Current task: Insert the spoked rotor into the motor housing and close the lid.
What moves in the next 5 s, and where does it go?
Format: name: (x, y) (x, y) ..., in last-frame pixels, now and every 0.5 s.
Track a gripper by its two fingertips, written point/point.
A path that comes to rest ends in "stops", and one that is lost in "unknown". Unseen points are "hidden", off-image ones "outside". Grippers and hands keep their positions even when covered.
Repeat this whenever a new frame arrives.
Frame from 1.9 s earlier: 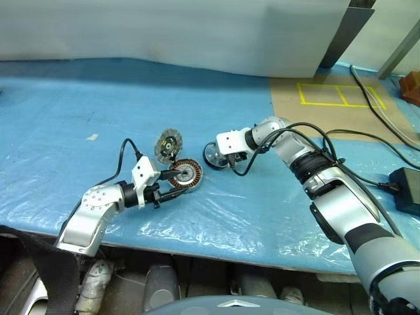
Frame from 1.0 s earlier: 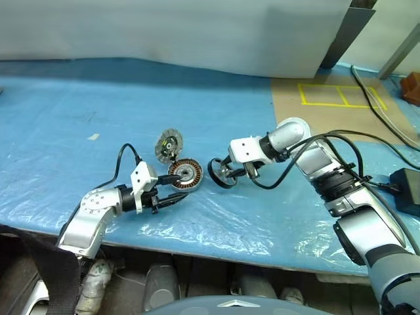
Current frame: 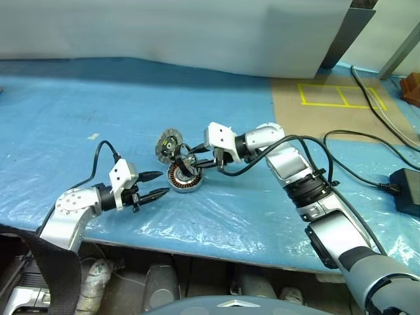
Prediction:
spoked rotor: (187, 161) (189, 164) (187, 166) (181, 172) (181, 173) (181, 173) (180, 174) (181, 173) (180, 174) (181, 173) (183, 172)
left gripper: (163, 173)/(170, 189) (165, 171)/(172, 186) (168, 170)/(176, 185) (169, 169)/(176, 184) (165, 168)/(172, 183) (158, 169)/(166, 184) (160, 168)/(167, 183) (160, 169)/(169, 184) (162, 169)/(170, 184) (153, 162)/(162, 175) (144, 146)/(156, 153)
right gripper: (188, 152)/(193, 165) (191, 154)/(195, 168) (191, 153)/(196, 172) (185, 157)/(191, 177) (180, 164)/(180, 171) (176, 167)/(176, 171) (172, 160)/(172, 164) (175, 164)/(175, 168) (167, 172)/(166, 177) (177, 156)/(177, 160) (205, 164)/(205, 166)

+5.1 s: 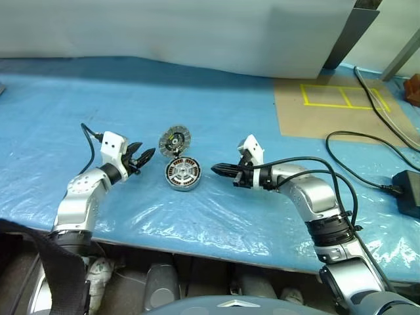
round grey motor lid: (175, 142) (177, 141) (182, 151) (189, 164) (193, 173) (191, 173) (190, 173) (187, 173) (180, 171) (178, 170) (176, 169)
left gripper: (142, 142)/(156, 148) (159, 124)/(168, 131) (175, 130)/(181, 144) (189, 140)/(194, 154) (193, 150)/(197, 166) (168, 167)/(175, 182) (163, 169)/(170, 184) (161, 168)/(169, 182) (157, 175)/(165, 189) (158, 173)/(165, 187) (159, 171)/(166, 186)
right gripper: (211, 167)/(211, 169) (217, 165)/(217, 168) (220, 163)/(220, 166) (221, 159)/(221, 162) (217, 155)/(217, 162) (196, 159)/(192, 186) (188, 159)/(184, 187) (187, 159)/(183, 182) (180, 157)/(175, 179) (179, 156)/(173, 177) (178, 155)/(172, 175)

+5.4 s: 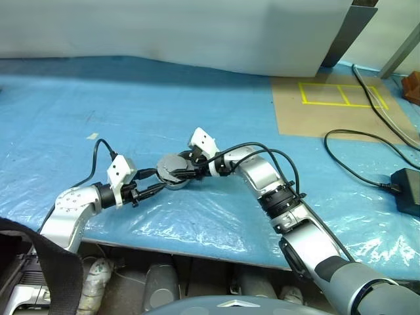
round motor housing: (176, 173) (173, 171) (171, 170) (169, 168) (173, 168) (175, 168) (175, 168) (178, 167) (189, 161) (192, 159) (192, 159)
round grey motor lid: (175, 169) (172, 167) (170, 166) (169, 165) (174, 165) (175, 165) (176, 166) (179, 164) (191, 156) (195, 154) (195, 154)
left gripper: (159, 170)/(167, 184) (158, 168)/(166, 182) (155, 169)/(163, 183) (150, 173)/(158, 186) (158, 156)/(167, 169) (162, 157)/(163, 159) (161, 157)/(163, 159) (165, 158)/(166, 160) (172, 157)/(173, 159) (172, 163)/(173, 165) (169, 159)/(170, 161)
right gripper: (178, 154)/(171, 173) (175, 154)/(166, 171) (172, 153)/(163, 171) (171, 152)/(161, 171) (176, 152)/(165, 172) (177, 153)/(167, 172) (178, 153)/(168, 172) (182, 150)/(171, 170) (196, 135)/(182, 158) (195, 131)/(181, 154) (204, 140)/(192, 162)

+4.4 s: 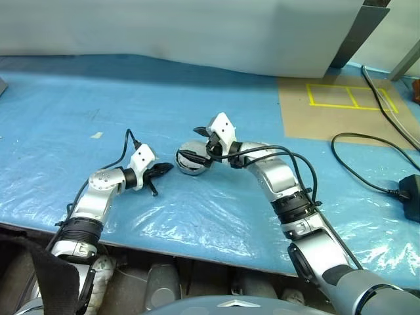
round motor housing: (192, 159) (192, 159) (193, 158) (194, 156) (192, 156) (192, 156) (192, 156) (191, 156) (191, 154) (189, 153) (187, 152)
round grey motor lid: (195, 154) (194, 154) (196, 154) (196, 152) (194, 152) (194, 152) (192, 152) (192, 152) (191, 151) (189, 149) (187, 149)
right gripper: (193, 129)/(178, 152) (205, 140)/(193, 162) (199, 139)/(187, 163) (193, 148)/(189, 156) (194, 139)/(184, 157) (198, 140)/(184, 163) (198, 141)/(186, 159) (198, 140)/(185, 155) (196, 139)/(184, 153) (195, 138)/(182, 151) (192, 138)/(179, 151)

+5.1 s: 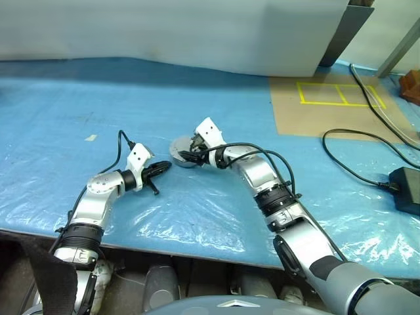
left gripper: (171, 162)/(172, 164) (171, 159)/(173, 161) (172, 146)/(173, 148) (175, 149)/(177, 151) stops
right gripper: (191, 138)/(178, 153) (191, 140)/(178, 154) (193, 139)/(180, 154) (195, 139)/(182, 154) (197, 138)/(183, 156) (202, 136)/(189, 153) (207, 150)/(204, 147) (205, 153)/(203, 150) (202, 155)/(201, 152) (200, 156)/(199, 152) (198, 156)/(197, 152)

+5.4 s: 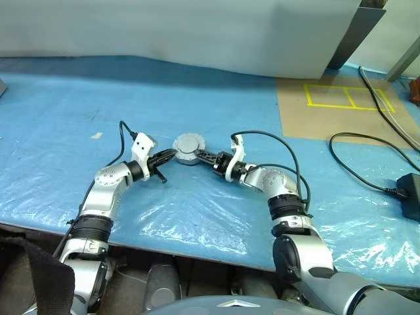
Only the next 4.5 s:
round motor housing: (189, 150) (191, 151) (195, 152) (200, 137) (198, 135) (199, 135) (198, 138) (203, 144) (198, 139) (159, 126)
round grey motor lid: (189, 146) (191, 147) (195, 149) (200, 135) (198, 132) (199, 133) (198, 136) (203, 142) (198, 137) (159, 124)
left gripper: (177, 150)/(178, 152) (178, 152)/(178, 154) (179, 154)/(179, 157) (174, 144)/(171, 148) (190, 145)/(185, 152) (207, 126)/(200, 137) (207, 127)/(202, 137) (207, 137)/(203, 144) (201, 132)/(198, 139) (165, 120)/(163, 128)
right gripper: (197, 157)/(195, 152) (202, 157)/(200, 152) (208, 159)/(206, 154) (217, 147)/(214, 141) (215, 145)/(211, 138) (216, 145)/(212, 138) (215, 148)/(212, 141) (218, 139)/(216, 131) (217, 135)/(214, 127) (214, 136)/(210, 127)

